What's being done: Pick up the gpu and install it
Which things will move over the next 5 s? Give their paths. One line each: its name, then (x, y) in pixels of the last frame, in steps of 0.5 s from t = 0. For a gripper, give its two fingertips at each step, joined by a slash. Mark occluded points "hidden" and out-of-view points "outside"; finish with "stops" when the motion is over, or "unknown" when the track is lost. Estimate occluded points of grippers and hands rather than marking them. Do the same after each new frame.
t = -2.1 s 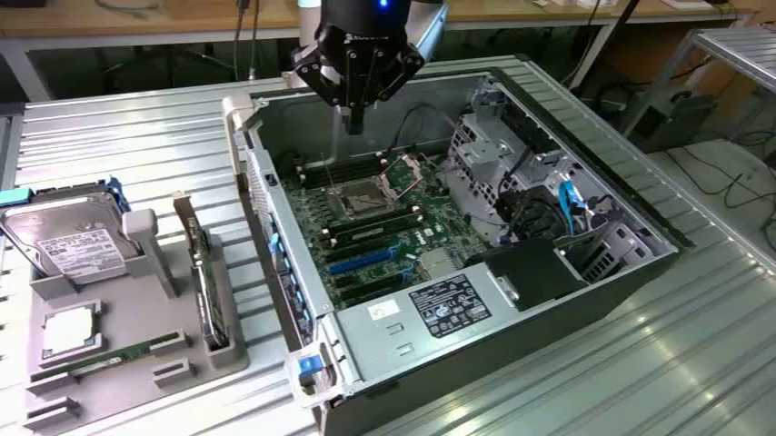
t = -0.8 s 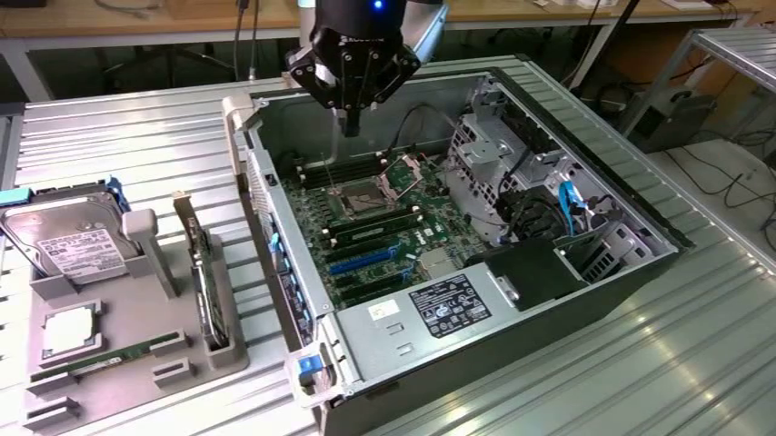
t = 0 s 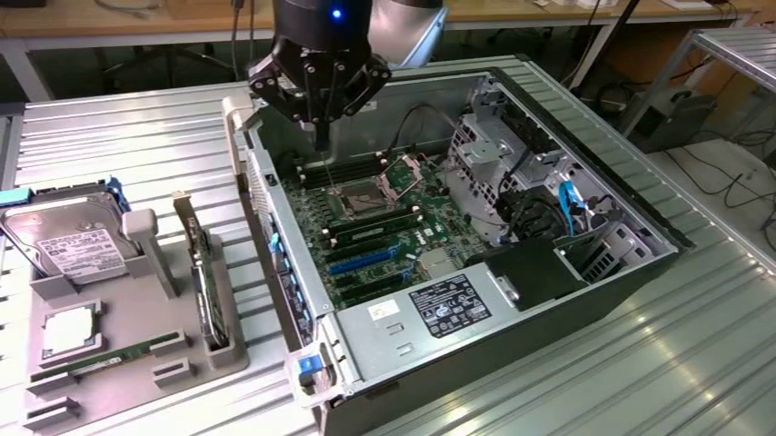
gripper: (323, 146)/(322, 146) (303, 154)/(302, 154) (280, 164)/(279, 164) (258, 176)/(258, 176) (239, 187)/(239, 187) (216, 200)/(215, 200) (182, 215)/(181, 215) (182, 215)/(181, 215) (182, 215)/(181, 215) (182, 215)/(181, 215) (193, 213)/(170, 217)

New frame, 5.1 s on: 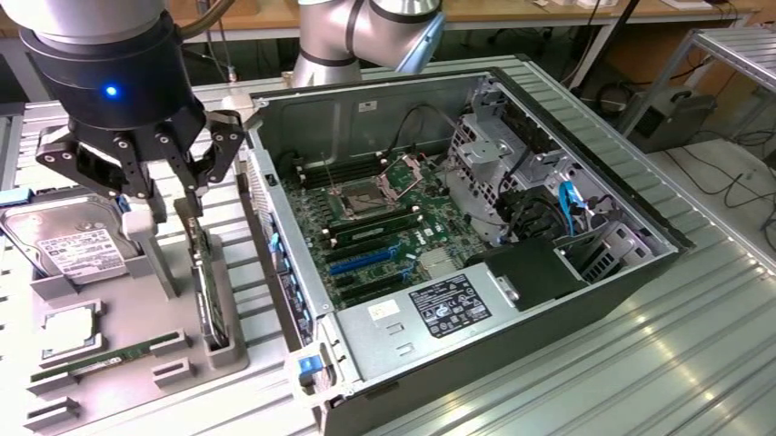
gripper: (193, 213)/(170, 217) (199, 216)/(168, 221) (202, 224)/(172, 230) (203, 232)/(173, 238) (201, 241)/(172, 247) (201, 248)/(172, 254) (200, 255)/(172, 262) (205, 261)/(178, 267) (209, 269)/(182, 275) (210, 274)/(185, 280) (212, 278)/(187, 284)

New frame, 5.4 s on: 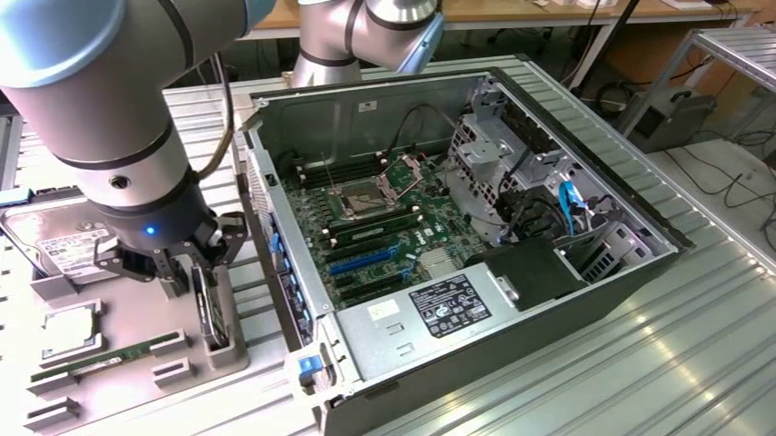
graphics card: (205, 288) (205, 289) (204, 290) (204, 290) (204, 291) (206, 291) (207, 289) (206, 285) (202, 278) (198, 270) (195, 257)
gripper: (213, 282)/(188, 288) (214, 285)/(190, 291) (214, 286)/(191, 292) (210, 287)/(195, 291) (211, 287)/(196, 291) (213, 286)/(198, 290) (214, 285)/(199, 290) (213, 279)/(197, 284) (210, 270)/(194, 275) (206, 256)/(189, 261) (202, 244)/(184, 249)

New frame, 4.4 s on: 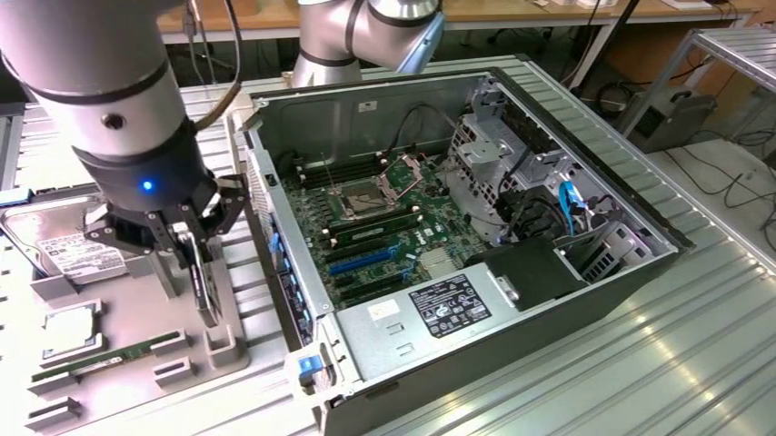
graphics card: (199, 272) (196, 260) (193, 247) (197, 233) (207, 219) (219, 203) (240, 182) (270, 173) (298, 168) (325, 168) (353, 168)
gripper: (207, 259)/(190, 264) (203, 246)/(185, 251) (200, 229)/(181, 234) (202, 215)/(182, 220) (212, 199)/(192, 204) (227, 181)/(206, 186) (244, 161)/(223, 165) (269, 149)/(249, 152) (299, 143)/(279, 147) (329, 142)/(311, 146) (355, 146)/(338, 149)

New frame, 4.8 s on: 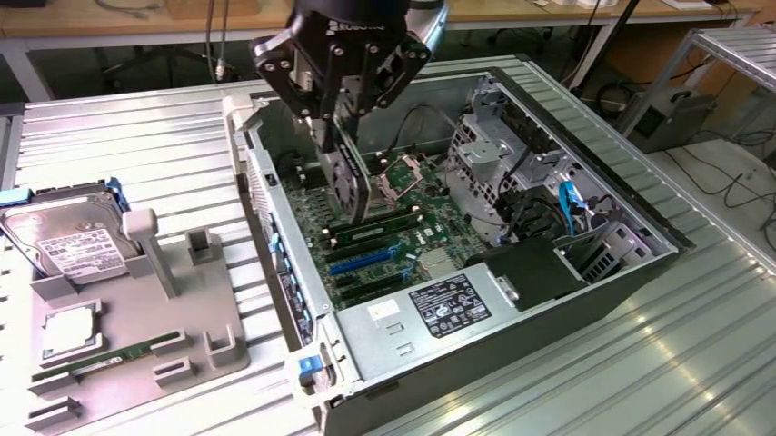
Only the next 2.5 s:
graphics card: (342, 168) (369, 167) (389, 166) (396, 166) (403, 167) (411, 167)
gripper: (346, 145)/(328, 148) (371, 147)/(355, 150) (391, 147)/(377, 150) (411, 148)/(398, 151) stops

